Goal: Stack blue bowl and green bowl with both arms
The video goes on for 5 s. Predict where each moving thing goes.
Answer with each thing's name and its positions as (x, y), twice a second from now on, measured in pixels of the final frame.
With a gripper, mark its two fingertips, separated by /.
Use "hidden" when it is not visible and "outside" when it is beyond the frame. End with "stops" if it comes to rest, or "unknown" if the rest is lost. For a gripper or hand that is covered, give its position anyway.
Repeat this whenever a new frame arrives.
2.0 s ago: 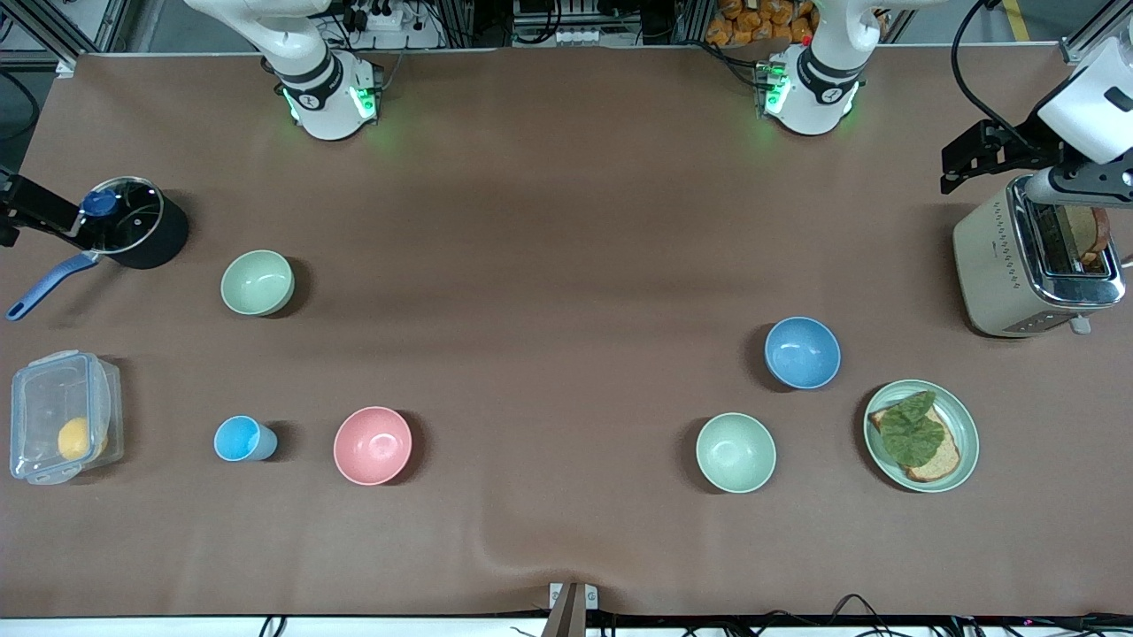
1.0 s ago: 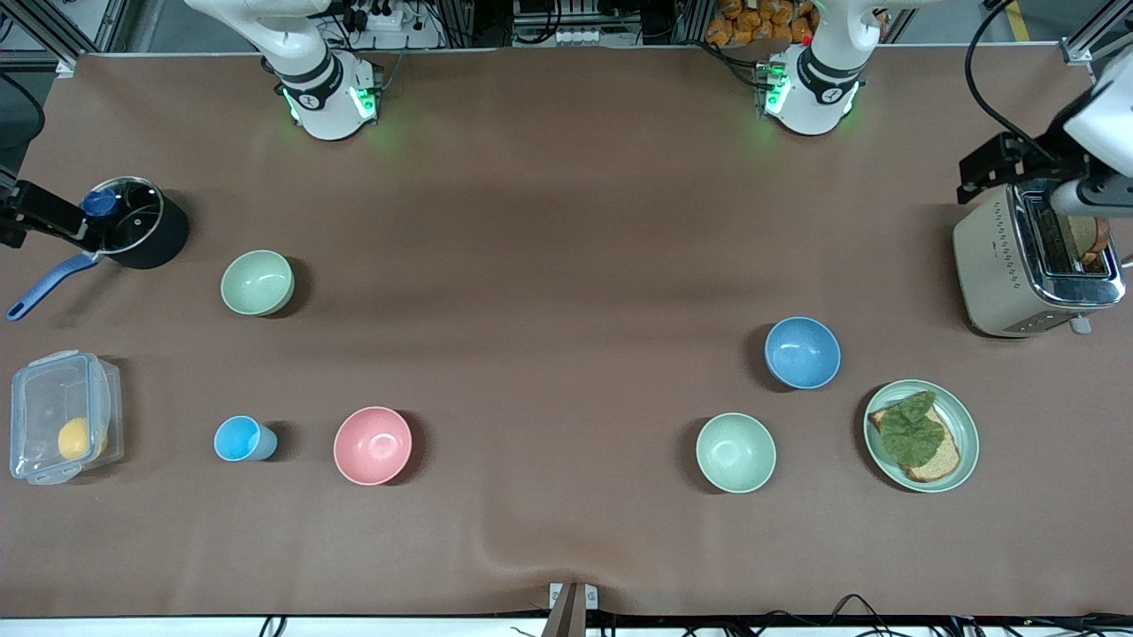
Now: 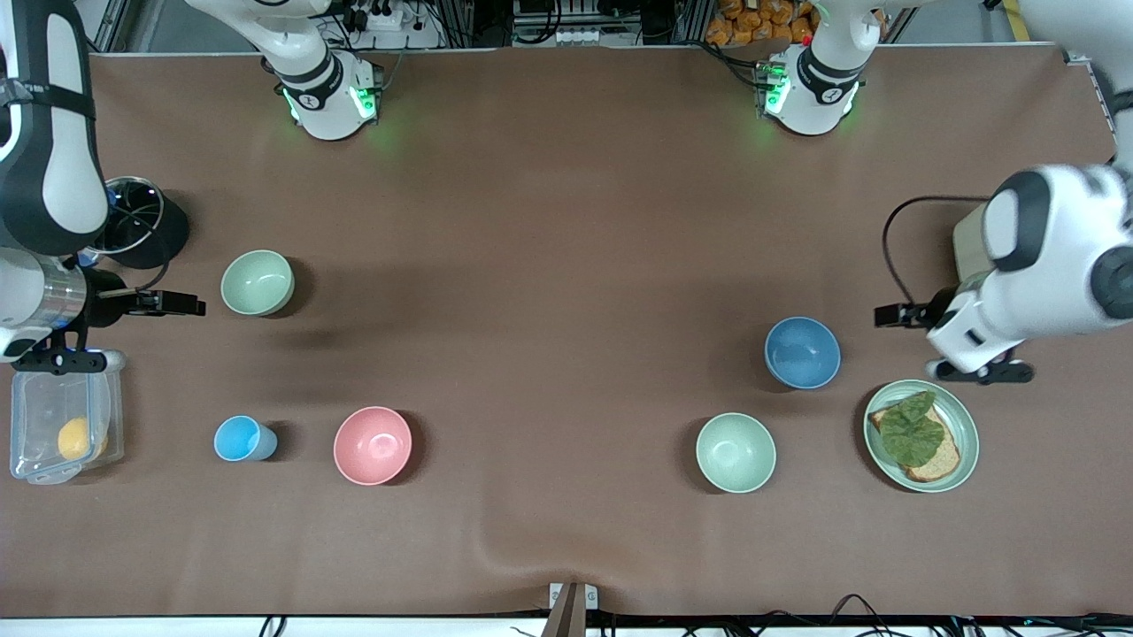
green bowl: (257, 283) (257, 283) (257, 283) (257, 283) (257, 283) (263, 285) (272, 288) (284, 290) (372, 288) (460, 287) (538, 287)
robot's left gripper: (877, 324)/(931, 324) (823, 348)/(871, 351) (818, 349)/(865, 352) (813, 349)/(848, 351) (825, 350)/(828, 350) stops
robot's right gripper: (148, 309)/(201, 309) (158, 305)/(205, 304) (182, 305)/(224, 300) (198, 304)/(235, 295) (213, 300)/(240, 294) (229, 299)/(232, 298) (238, 293)/(240, 293) (256, 292)/(258, 292) (324, 283)/(326, 283) (430, 277)/(432, 277) (511, 274)/(513, 274)

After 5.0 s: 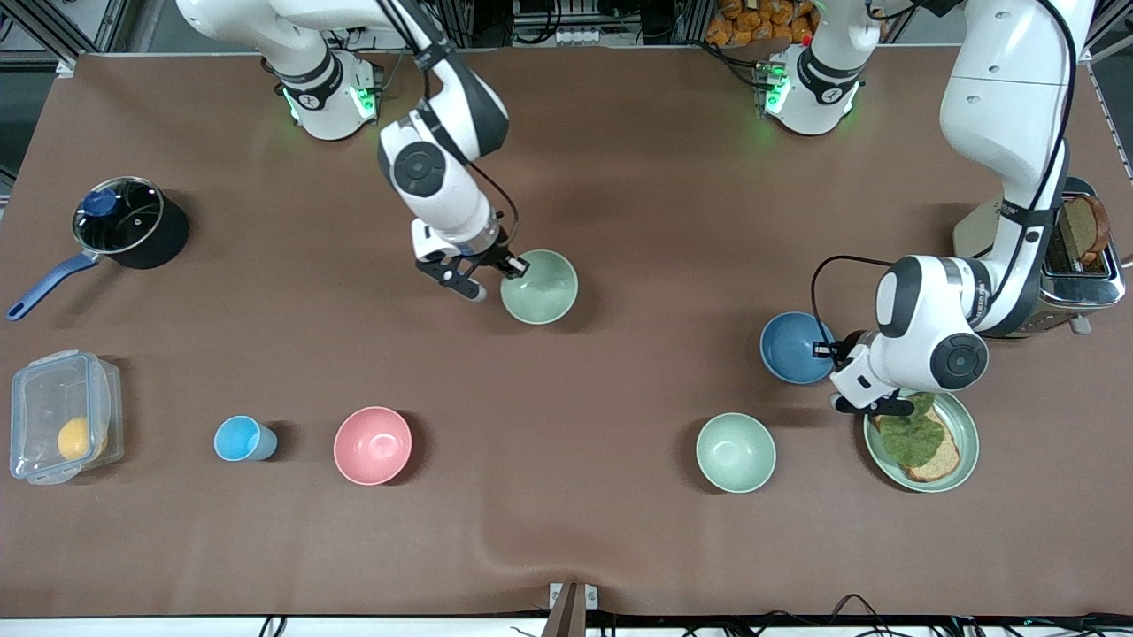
green bowl: (538, 287) (571, 287) stops
blue bowl: (797, 347) (807, 350) (766, 330) (732, 312) (698, 296) (644, 281) (598, 276) (575, 276) (569, 282) stops
robot's left gripper: (826, 350)/(828, 351) (838, 348)/(841, 348) (800, 331)/(803, 331) (765, 304)/(768, 304) (741, 292)/(744, 292) (669, 276)/(672, 275) (621, 270)/(624, 269) (606, 269)/(609, 269) (599, 274)/(601, 274) (593, 283)/(612, 279) (591, 292)/(638, 283)
robot's right gripper: (511, 274)/(513, 274) (544, 274)/(546, 275) (543, 273)/(559, 282) (518, 272)/(551, 299) (500, 288)/(521, 327) (514, 293)/(526, 335) (532, 292)/(543, 334) stops

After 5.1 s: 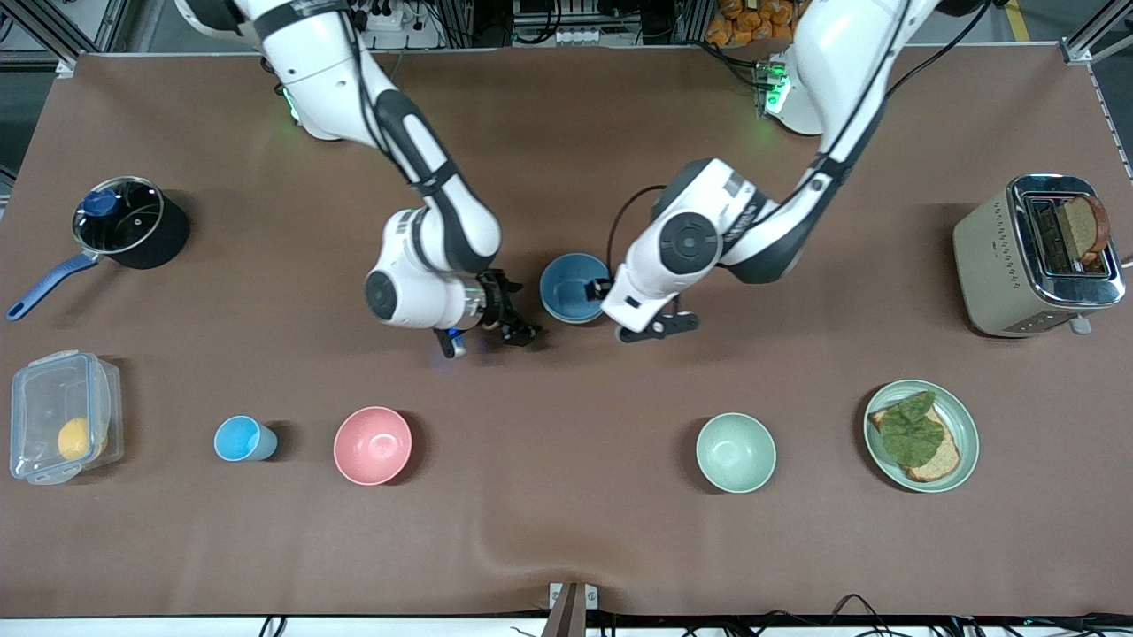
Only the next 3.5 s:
robot's left gripper: (600, 295)/(647, 286) (692, 319)/(744, 303) (781, 319)/(839, 306) (797, 306)/(857, 295) (862, 270)/(930, 264) (924, 229)/(997, 226) (939, 215)/(1013, 218) (933, 214)/(1006, 218)
robot's right gripper: (520, 289)/(537, 328) (440, 274)/(468, 312) (364, 266)/(399, 300) (256, 280)/(296, 304) (156, 294)/(199, 310) (103, 295)/(160, 297) (24, 261)/(98, 258) (23, 243)/(106, 237)

